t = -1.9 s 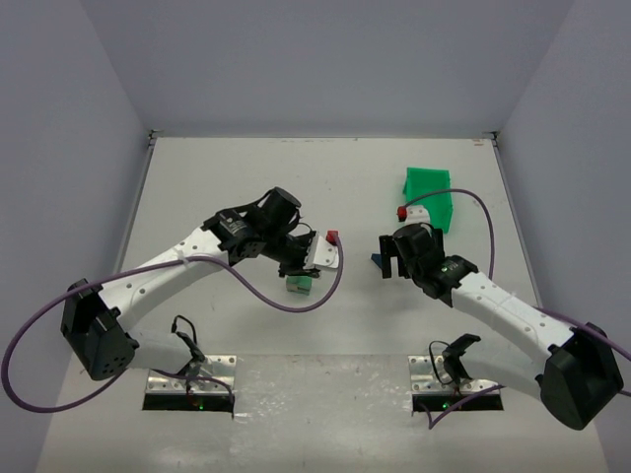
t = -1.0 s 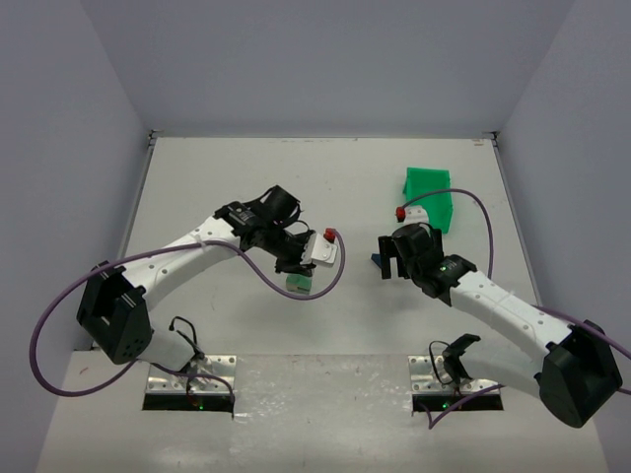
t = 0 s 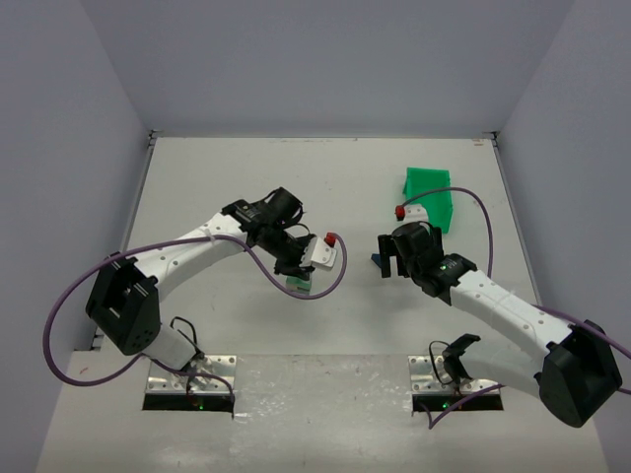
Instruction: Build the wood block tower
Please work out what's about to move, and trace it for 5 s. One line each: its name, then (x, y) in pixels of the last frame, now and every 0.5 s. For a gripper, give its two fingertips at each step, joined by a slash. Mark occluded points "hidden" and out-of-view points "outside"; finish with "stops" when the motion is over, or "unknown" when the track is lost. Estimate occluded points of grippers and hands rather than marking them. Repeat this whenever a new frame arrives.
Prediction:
robot's left gripper: (312, 274)/(311, 276) (312, 273)/(311, 275) (311, 273)/(311, 275) (312, 273)/(311, 275) (313, 272)/(311, 276) (312, 269)/(310, 276) (312, 270)/(311, 275) (313, 269)/(310, 275) (317, 259)/(309, 282) (331, 236)/(321, 271) (326, 127)/(352, 159)
robot's right gripper: (387, 261)/(422, 258) (387, 260)/(422, 257) (388, 259)/(422, 256) (388, 259)/(423, 256) (389, 259)/(424, 255) (389, 258)/(424, 255) (390, 258)/(425, 254) (390, 258)/(425, 254) (390, 258)/(425, 254) (385, 260)/(419, 254) (377, 266)/(409, 261)

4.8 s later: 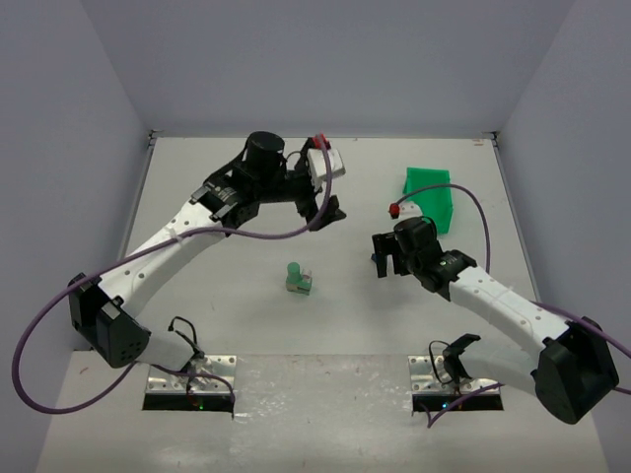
blue roof-shaped block: (380, 261) (379, 261) (378, 261) (377, 261) (358, 260) (339, 258) (337, 259) (336, 259) (333, 236) (326, 195) (300, 253)
robot's left gripper: (333, 173)/(345, 211) (289, 160)/(323, 171) (250, 198)/(284, 199) (266, 193)/(300, 198) (313, 205)/(335, 223) (321, 236)/(340, 249) (336, 248)/(345, 257) (340, 251)/(344, 254) (345, 220)/(348, 228) (331, 187)/(330, 197) (303, 248)/(299, 257)
robot's right gripper: (379, 262)/(413, 257) (368, 278)/(398, 271) (373, 268)/(388, 265) (375, 266)/(381, 264) (342, 260)/(344, 253) (337, 260)/(338, 253) (336, 262)/(337, 254) (337, 262)/(338, 254) (342, 271)/(352, 231) (363, 260)/(388, 229) (379, 241)/(413, 226)

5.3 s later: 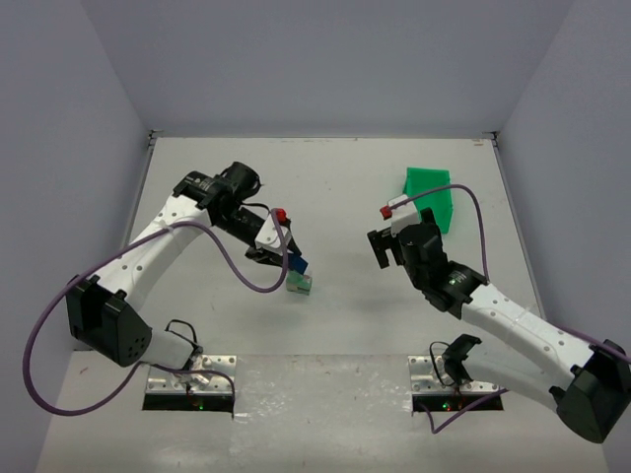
robot's right gripper: (380, 241)/(415, 229) (383, 246)/(418, 235) (384, 247)/(419, 236) (385, 249)/(420, 238) (387, 251)/(422, 241) (388, 252)/(423, 242) stops

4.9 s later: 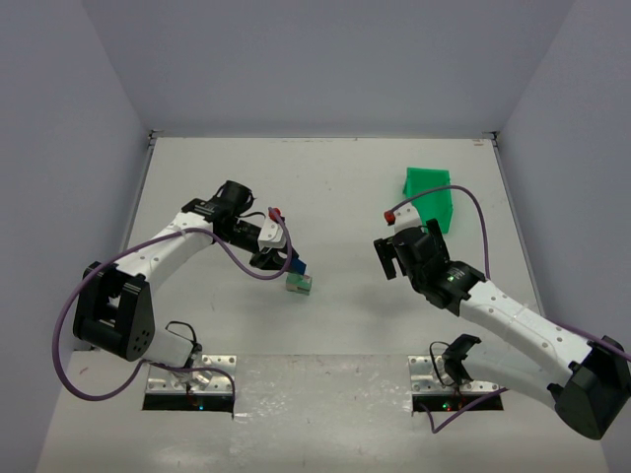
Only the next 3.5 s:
robot's left gripper: (299, 259)/(296, 267) (299, 259)/(296, 267) (299, 258)/(296, 267) (299, 255)/(294, 272) (300, 234)/(291, 271) (296, 134)/(316, 162) (219, 185)/(252, 172) (187, 237)/(219, 219)
robot's right gripper: (390, 256)/(425, 245) (390, 256)/(425, 245) (389, 256)/(424, 245) (389, 256)/(424, 245) (388, 255)/(423, 244) (387, 252)/(423, 244) (396, 259)/(432, 261) (412, 263)/(447, 272)

